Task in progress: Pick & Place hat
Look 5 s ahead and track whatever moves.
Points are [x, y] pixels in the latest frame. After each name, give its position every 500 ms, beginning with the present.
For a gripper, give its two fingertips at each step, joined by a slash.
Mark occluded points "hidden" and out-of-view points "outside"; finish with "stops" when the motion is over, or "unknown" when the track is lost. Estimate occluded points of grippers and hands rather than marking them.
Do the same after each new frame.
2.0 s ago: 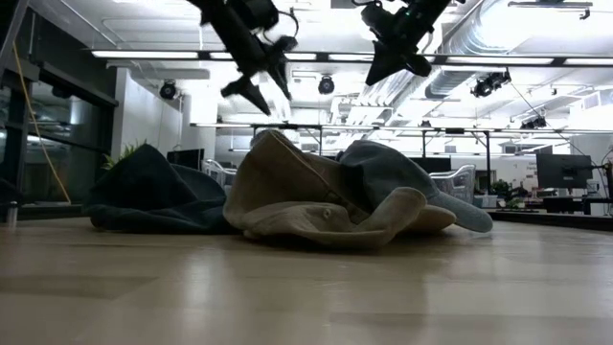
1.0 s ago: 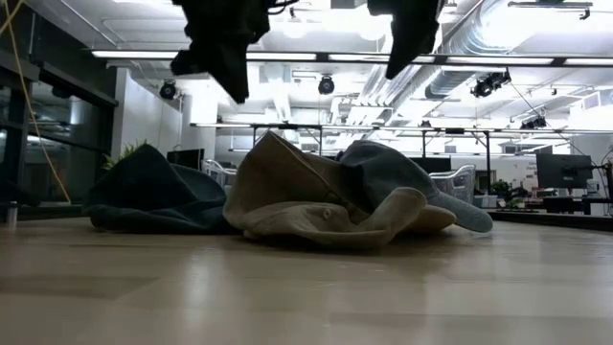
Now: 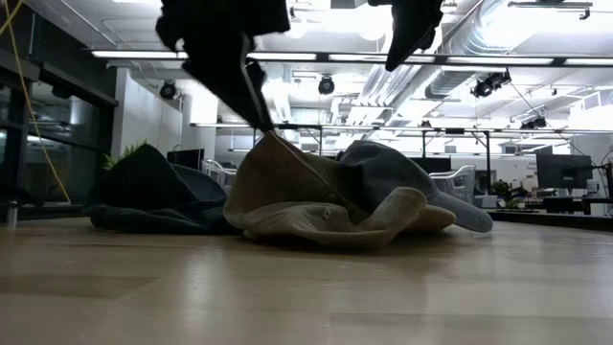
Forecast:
tan baseball cap: [321, 196] [321, 196] [321, 197] [314, 200] [281, 165] [241, 121] [227, 95] [219, 89] [203, 82] [188, 70] [200, 62]
robot's left gripper: [270, 133]/[261, 128] [282, 164]/[275, 168] [290, 164]/[291, 166] [276, 172]/[276, 171] [246, 127]/[246, 127] [235, 69]/[235, 69] [227, 43]/[227, 43] [226, 45]/[226, 45] [217, 35]/[217, 35] [198, 29]/[198, 29] [218, 24]/[218, 24]
robot's right gripper: [390, 70]/[390, 70] [390, 69]/[390, 69] [387, 68]/[387, 68] [385, 68]/[385, 68] [383, 66]/[383, 66] [376, 52]/[376, 52] [344, 27]/[347, 35] [298, 57]/[316, 78] [262, 65]/[285, 88] [245, 61]/[259, 94] [258, 64]/[269, 98]

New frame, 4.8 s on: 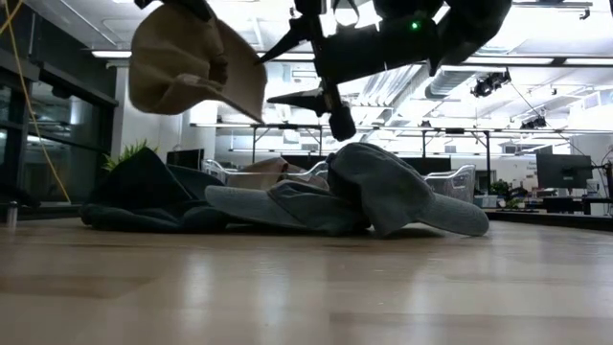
tan baseball cap: [195, 63] [206, 61] [217, 59] [227, 51] [223, 52] [220, 55] [217, 58] [258, 61] [315, 68] [309, 74] [313, 77]
robot's left gripper: [209, 21]/[209, 21] [226, 24]/[226, 24] [230, 20]/[230, 20] [237, 12]/[237, 12] [234, 15]/[234, 15] [228, 19]/[228, 19] outside outside [231, 19]/[239, 7] [229, 29]/[243, 23] [242, 42]/[254, 37]
robot's right gripper: [257, 63]/[268, 97] [259, 70]/[270, 103] [262, 78]/[273, 109] [263, 74]/[273, 104] [265, 76]/[269, 89] [268, 78]/[268, 79] [266, 74]/[266, 74] [312, 61]/[312, 62] [354, 51]/[354, 52] [337, 50]/[337, 50] [336, 50]/[337, 50]

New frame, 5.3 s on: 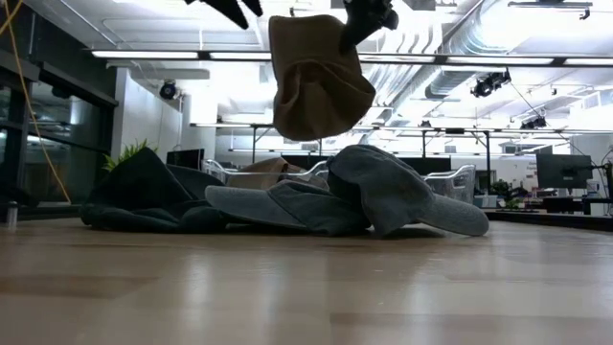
tan baseball cap: [319, 79] [313, 75] [307, 71] [302, 68] [303, 65] [305, 62] [309, 44] [314, 26] [324, 14] [337, 6] [340, 4]
robot's left gripper: [247, 26]/[258, 19] [252, 20]/[264, 11] [263, 27]/[275, 18] [273, 40]/[284, 33] [273, 40]/[273, 40] [274, 38]/[274, 38] [269, 31]/[269, 31] [267, 10]/[267, 10] outside outside outside
robot's right gripper: [341, 51]/[341, 52] [334, 48]/[334, 48] [327, 42]/[327, 42] [324, 39]/[324, 39] [326, 40]/[326, 40] [323, 36]/[326, 40] [357, 26]/[365, 32] [367, 48]/[371, 61] [373, 40]/[374, 56] [363, 16]/[363, 33] outside/[337, 3]

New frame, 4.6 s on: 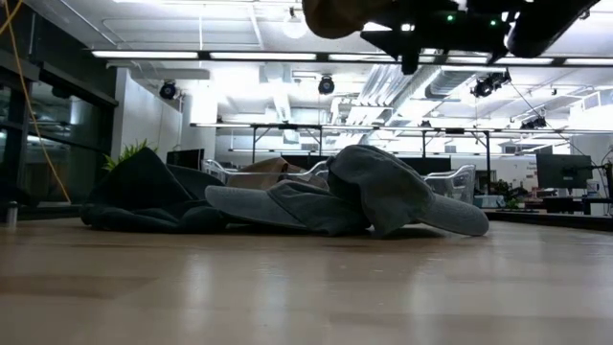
tan baseball cap: [340, 5] [340, 3] [340, 2] [340, 3] [336, 19] [328, 35] [280, 66] [262, 115] [268, 140] [261, 140] [247, 133]
robot's right gripper: [358, 15]/[358, 32] outside outside outside [325, 19]/[325, 19] [331, 52]/[331, 52] [281, 84]/[281, 84] [263, 125]/[263, 125] [278, 145]/[278, 145] [268, 135]/[268, 135] [255, 121]/[255, 121]

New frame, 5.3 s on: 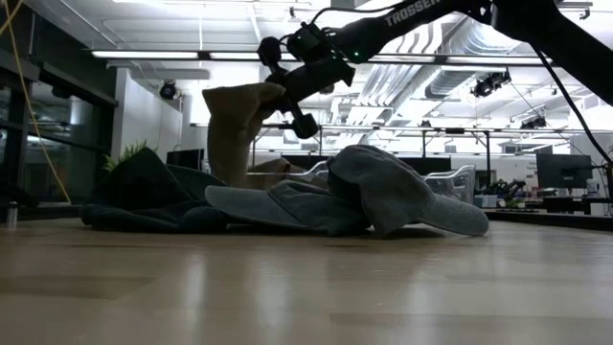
tan baseball cap: [239, 127] [240, 115] [240, 135] [247, 149] [268, 151] [279, 158] [280, 162] [277, 164] [274, 166] stops
robot's right gripper: [246, 106]/[246, 106] [246, 94]/[246, 94] [245, 115]/[245, 115] [254, 135]/[254, 135] [270, 141]/[270, 141] [288, 159]/[288, 159] [289, 164]/[290, 164] [286, 174]/[286, 174] [265, 157]/[276, 167] [274, 154]/[287, 165] [288, 139]/[300, 149]

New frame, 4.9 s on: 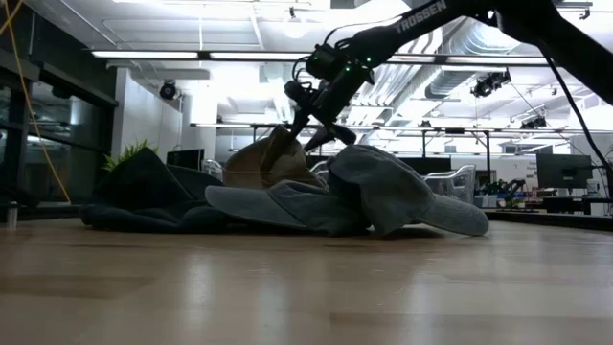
robot's right gripper: [287, 142]/[300, 152] [288, 138]/[300, 147] [300, 152]/[310, 158] [303, 156]/[313, 159] [295, 158]/[305, 161] [303, 165]/[309, 167] [300, 164]/[300, 164] [295, 149]/[295, 149] [300, 155]/[300, 155] [307, 166]/[307, 166] [303, 163]/[310, 167]

